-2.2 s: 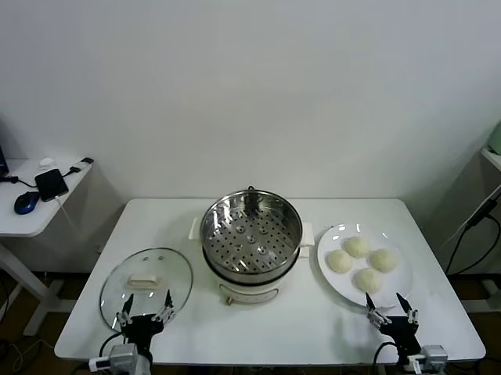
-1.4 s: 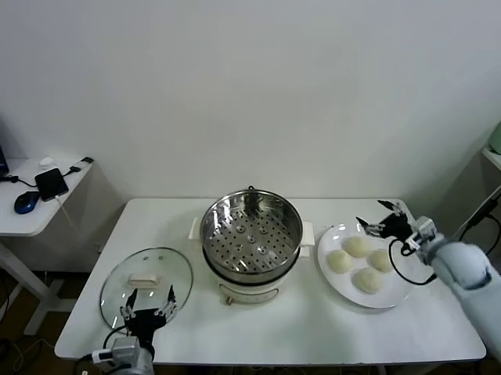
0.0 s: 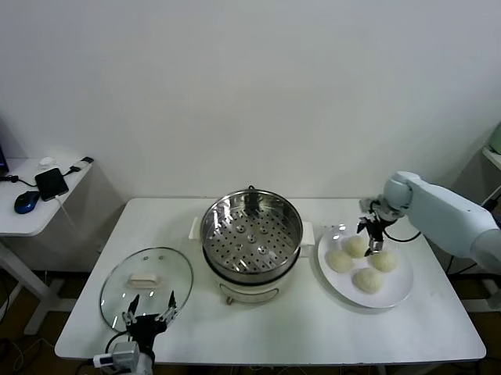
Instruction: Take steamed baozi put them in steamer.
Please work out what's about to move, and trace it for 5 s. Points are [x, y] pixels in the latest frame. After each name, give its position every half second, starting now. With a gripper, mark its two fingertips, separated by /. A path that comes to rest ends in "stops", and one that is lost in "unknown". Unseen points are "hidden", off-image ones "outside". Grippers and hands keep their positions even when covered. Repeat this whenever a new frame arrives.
white baozi: [356, 247] [355, 247] [334, 195] [291, 208] [260, 217] [252, 219] stops
white baozi: [339, 261] [339, 261] [339, 261] [339, 261] [339, 261] [339, 261] [339, 261] [339, 261] [339, 261] [339, 261] [341, 236]
robot's right gripper: [359, 235]/[365, 258] [358, 235]/[362, 253] [312, 173]/[322, 192] [260, 206]/[281, 217] [248, 213]/[268, 219] [239, 210]/[265, 219] [299, 183]/[322, 203] [356, 228]/[367, 255] [352, 247]/[356, 274] [342, 251]/[344, 274] [344, 234]/[346, 253]

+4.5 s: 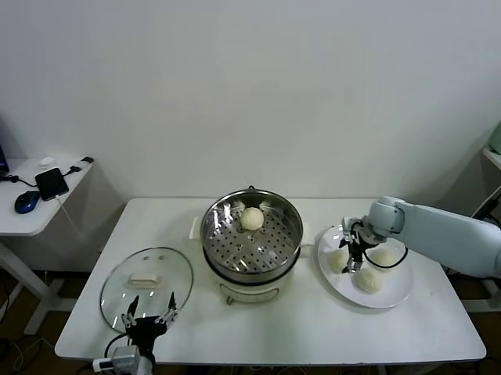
white baozi: [339, 261] [341, 236] [315, 228] [271, 231] [226, 234] stops
white baozi: [369, 280] [369, 280] [369, 280] [369, 280] [369, 280] [369, 280] [369, 280] [369, 280] [369, 280] [368, 279] [353, 247]
robot's left gripper: [138, 296]/[172, 292] [138, 294]/[173, 291] [139, 289]/[174, 286] [139, 288]/[174, 284] [141, 288]/[176, 285] [140, 286]/[175, 283] [140, 284]/[175, 281] [139, 287]/[174, 283] stops
robot's right gripper: [342, 251]/[344, 274] [344, 234]/[346, 253] [291, 177]/[293, 198] [237, 209]/[239, 230] [228, 224]/[230, 247] [232, 213]/[235, 240] [328, 200]/[337, 227] [375, 248]/[385, 277] [375, 263]/[382, 291] [368, 269]/[373, 294] [359, 235]/[365, 258]

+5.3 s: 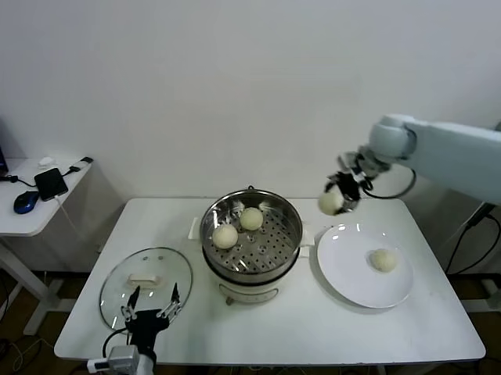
white baozi: [331, 202] [258, 228] [249, 258] [246, 260] stops
white baozi: [383, 260] [383, 260] [383, 260] [383, 260] [383, 260] [383, 260] [382, 257] [381, 253] [368, 245] [308, 221] [273, 217]
robot's right gripper: [313, 190]/[324, 212] [244, 231]/[270, 243] [234, 258]/[261, 263] [238, 239]/[269, 248] [345, 188]/[366, 213] [394, 230]/[405, 257] [390, 244]/[397, 269] [385, 249]/[390, 272] [373, 229]/[377, 251] [298, 179]/[302, 203] [276, 212]/[280, 236]

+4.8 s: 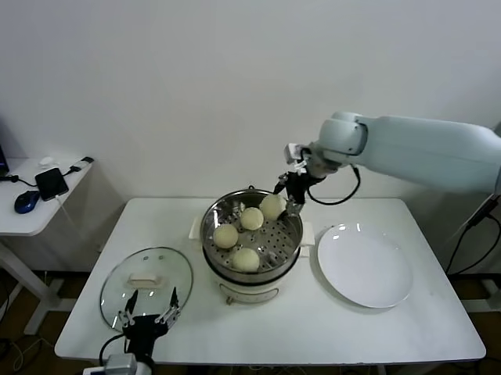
white baozi: [272, 207] [273, 233] [275, 238] stops
robot's left gripper: [138, 290]/[175, 287] [138, 291]/[174, 287] [139, 291]/[175, 287] [139, 286]/[176, 284] [134, 272]/[172, 271] [128, 261]/[166, 263] [117, 262]/[151, 272] [131, 273]/[148, 287] [132, 267]/[143, 282] [136, 265]/[142, 276] [138, 268]/[139, 270]
robot's right gripper: [276, 199]/[281, 223] [277, 223]/[281, 247] [279, 221]/[283, 248] [273, 178]/[270, 205] [338, 143]/[318, 163] [382, 196]/[355, 204] [385, 251]/[357, 254] [384, 268]/[355, 270] [387, 275]/[357, 277] [383, 278]/[354, 279] [381, 276]/[352, 278]

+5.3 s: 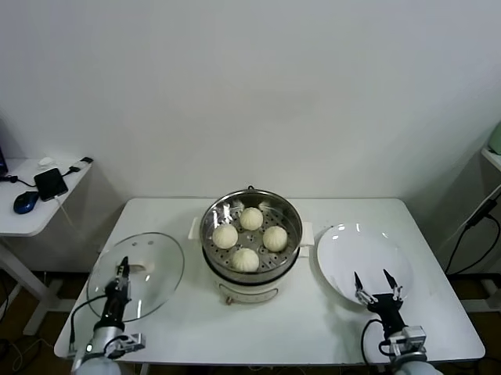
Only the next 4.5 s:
glass lid with white handle: [135, 277] [175, 257] [215, 237] [247, 229] [257, 230] [253, 230] stops
robot's left gripper: [128, 258]/[130, 259] [121, 210]/[123, 212] [194, 202]/[195, 204] [243, 201]/[243, 203] [251, 203]/[252, 205] [246, 204]/[247, 206] [245, 207]/[246, 212] [243, 201]/[249, 220] [201, 191]/[229, 211] [132, 223]/[167, 228]

